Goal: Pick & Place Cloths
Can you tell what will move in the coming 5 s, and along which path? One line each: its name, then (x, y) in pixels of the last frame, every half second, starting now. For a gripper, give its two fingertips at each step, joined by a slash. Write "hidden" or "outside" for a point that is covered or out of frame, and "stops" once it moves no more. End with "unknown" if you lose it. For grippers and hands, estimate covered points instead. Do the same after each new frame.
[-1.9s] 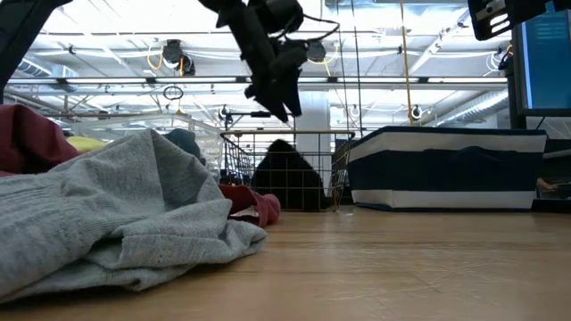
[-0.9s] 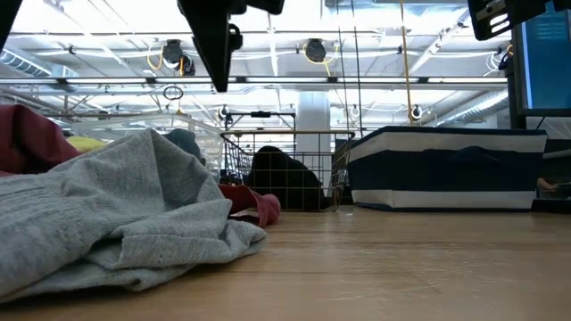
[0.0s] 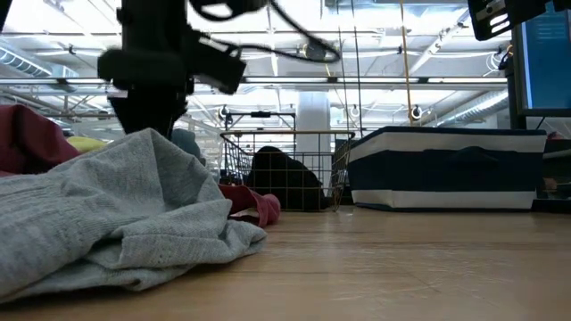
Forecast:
maroon cloth: (120, 174) (120, 175) (124, 176) (126, 177) (133, 173) (147, 137) (190, 100) (235, 53) (231, 6) (241, 5) (262, 25)
robot's left gripper: (152, 168)/(145, 176) (144, 202)/(145, 219) (150, 215)/(149, 229) (160, 223)/(160, 224) (171, 174)/(171, 174) (183, 83)/(183, 83) outside outside outside outside outside

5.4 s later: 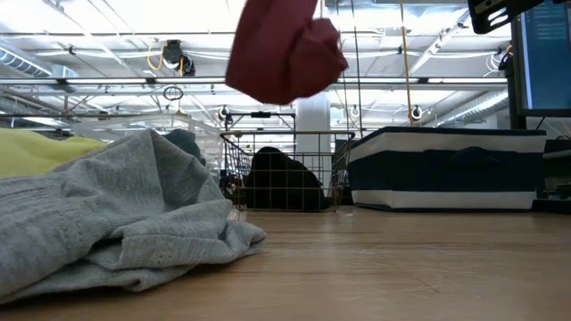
maroon cloth: (285, 49) (293, 66) (296, 94) (292, 125) (289, 138) (290, 157) (292, 170) stops
robot's left gripper: outside outside (297, 13)/(297, 13) (291, 62)/(291, 62) (289, 84)/(289, 84) (292, 107)/(292, 107) (295, 150)/(295, 150) (297, 150)/(297, 150) (290, 157)/(300, 152) (288, 126)/(303, 114) (289, 65)/(298, 42)

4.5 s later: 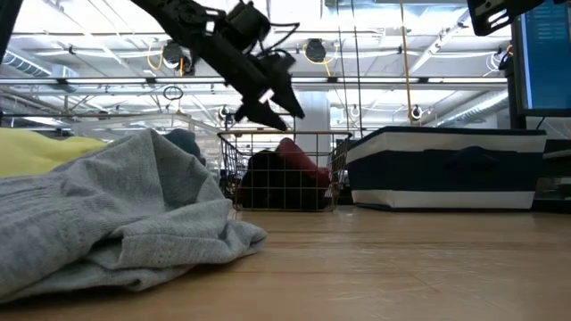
gray cloth: (118, 219) (118, 219) (118, 219) (118, 219) (122, 223) (132, 231) (143, 239) (151, 169) (156, 127) hidden hidden
robot's left gripper: (288, 126)/(303, 114) (289, 65)/(298, 42) (247, 28)/outside (192, 8)/outside (159, 138)/(119, 109) (153, 247)/(115, 270) (152, 268)/(128, 283) (153, 230)/(150, 231) outside outside outside

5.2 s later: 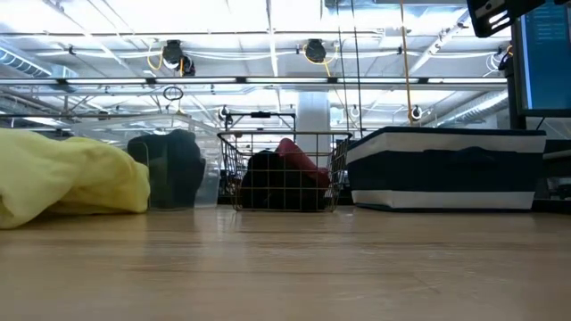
gray cloth: hidden (308, 27) (295, 70) (286, 113) (287, 145) (286, 150) (285, 155) stops
robot's left gripper: outside (305, 5)/(305, 5) (283, 71)/(284, 70) (290, 94)/(290, 94) (290, 137)/(292, 137) (284, 144)/(294, 143) (281, 108)/(298, 98) (246, 68)/(252, 33) (137, 93)/(151, 68) (75, 137)/(101, 138) (37, 219)/(68, 224)

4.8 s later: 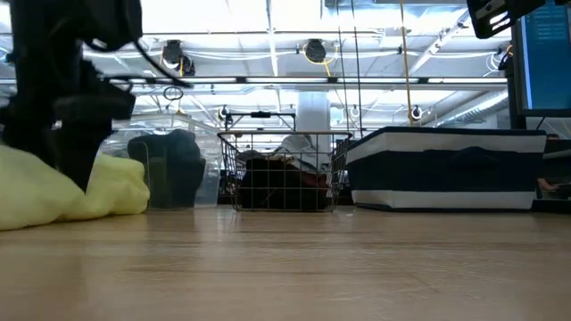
yellow cloth: (64, 186) (65, 187) (66, 185) (124, 147) (181, 109) (239, 64) (286, 20) (302, 17) (302, 27) (296, 36) (288, 40)
robot's left gripper: (41, 187)/(71, 194) (37, 221)/(57, 225) (52, 221)/(56, 222) (105, 190)/(107, 189) (174, 105)/(175, 99) outside outside outside outside outside outside

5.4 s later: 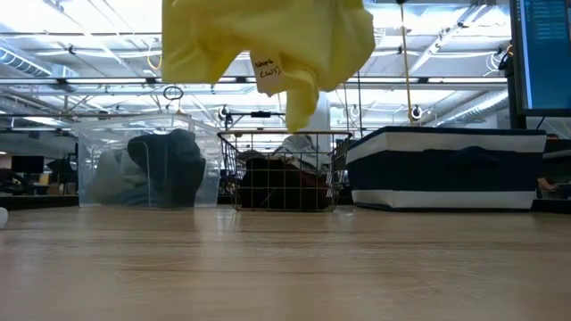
yellow cloth: (266, 41) (259, 49) (254, 49) (261, 41) (299, 19) (350, 13) (386, 20) (417, 47) (426, 69) stops
robot's right gripper: outside (300, 15)/outside (285, 6)/(283, 3) (291, 1)/(291, 0) outside outside outside (439, 17)/(442, 16) (444, 53)/(446, 52) (445, 59)/(448, 58) (447, 38)/(450, 37)

